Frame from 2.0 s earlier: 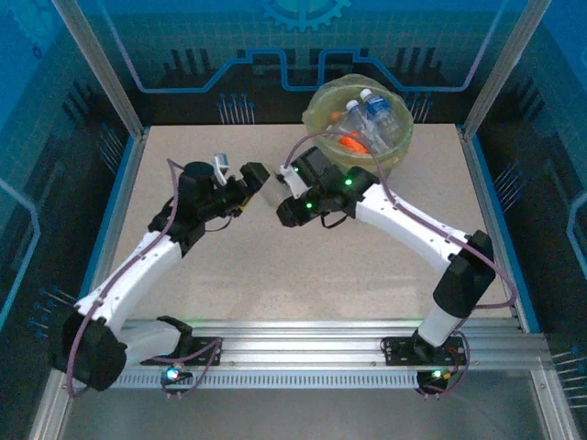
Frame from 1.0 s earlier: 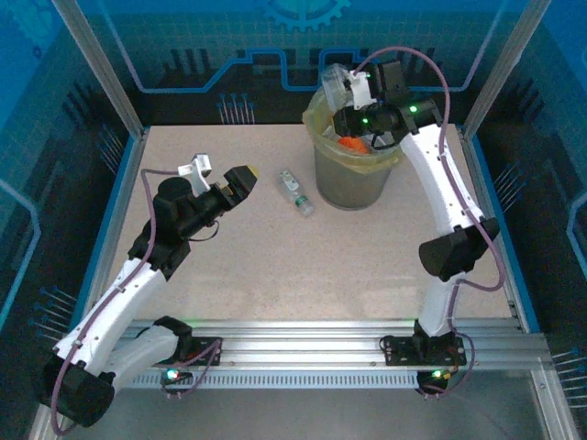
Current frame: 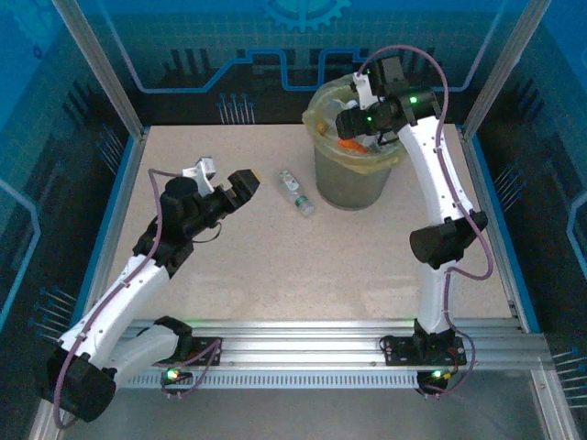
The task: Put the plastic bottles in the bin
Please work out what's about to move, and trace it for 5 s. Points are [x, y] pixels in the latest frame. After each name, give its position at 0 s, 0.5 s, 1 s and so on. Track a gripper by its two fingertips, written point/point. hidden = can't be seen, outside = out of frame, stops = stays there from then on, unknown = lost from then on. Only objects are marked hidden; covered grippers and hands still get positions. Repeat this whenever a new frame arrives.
clear plastic bottle with green label: [294, 192] [294, 192] [294, 192] [294, 192] [294, 192] [294, 192] [290, 196] [287, 199] [283, 206] [280, 212] [279, 209]
robot's left gripper: [240, 191]/[258, 176] [241, 191]/[258, 176] [243, 194]/[262, 178] [250, 202]/[270, 186] [262, 197]/[283, 179] [269, 190]/[292, 173] [272, 188]/[297, 173] [272, 193]/[295, 182] [271, 204]/[288, 194] [271, 212]/[284, 202] [270, 205]/[282, 194]
robot's right gripper: [343, 130]/[370, 123] [339, 116]/[359, 112] [336, 114]/[345, 112] [334, 115]/[353, 112] [335, 115]/[368, 109] [361, 142]/[399, 137] [370, 158]/[408, 153] [366, 166]/[403, 162] [352, 180]/[388, 175] [314, 223]/[348, 213] [279, 236]/[307, 228]

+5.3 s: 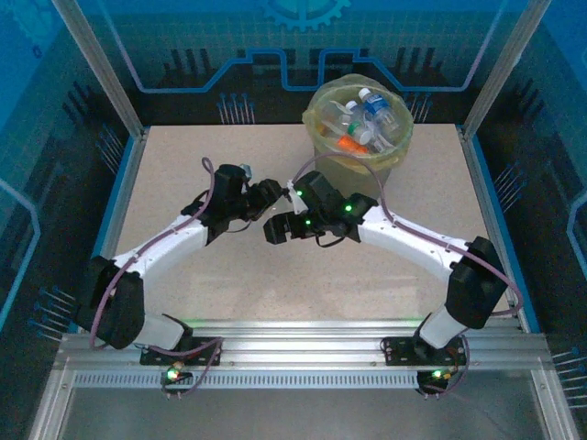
clear plastic bottle with green label: [279, 207] [280, 205] [281, 203] [283, 190] [326, 119] [350, 87] [371, 82] [368, 91] [369, 98] [371, 102] [374, 107]
robot's left gripper: [270, 203]/[281, 192] [271, 202]/[281, 190] [269, 205]/[283, 188] [255, 192]/[271, 173] [215, 177]/[234, 161] [215, 185]/[236, 169] [217, 191]/[238, 175] stops
robot's right gripper: [268, 234]/[294, 227] [267, 228]/[284, 225] [272, 226]/[281, 225] [280, 217]/[290, 214] [322, 154]/[334, 151] [349, 117]/[362, 114] [370, 110]/[383, 106] [369, 116]/[381, 111] [364, 121]/[382, 113] [357, 120]/[381, 110] [366, 98]/[392, 95]

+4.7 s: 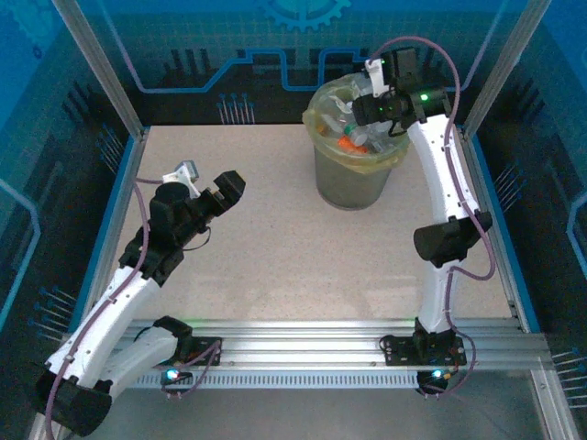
robot's left gripper: [218, 193]/[240, 176] [219, 193]/[240, 177] [219, 193]/[241, 177] [220, 194]/[242, 177] [219, 193]/[242, 177] [199, 205]/[227, 194] [187, 215]/[221, 212] [180, 219]/[213, 217] [189, 215]/[221, 214] [193, 198]/[223, 199] [195, 203]/[225, 204]
robot's right gripper: [361, 111]/[386, 104] [363, 91]/[388, 90] [359, 96]/[375, 96] [354, 94]/[382, 94] [365, 99]/[403, 96] [403, 191]/[443, 194] [400, 226]/[437, 230] [390, 229]/[425, 227] [388, 222]/[422, 219] [380, 216]/[412, 211] [374, 208]/[405, 202]

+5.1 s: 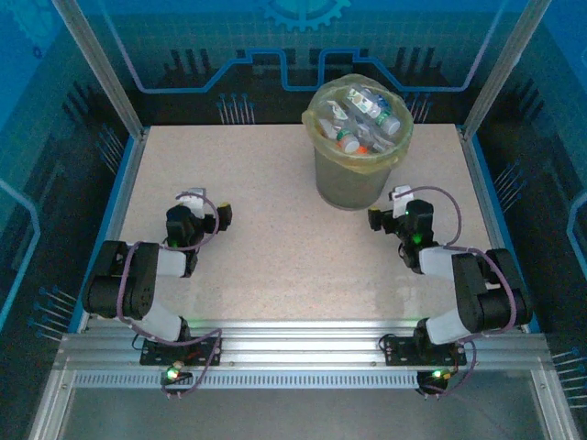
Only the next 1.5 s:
robot's right gripper: [375, 208]/[405, 202] [378, 205]/[408, 200] [388, 203]/[420, 202] [389, 202]/[420, 202]

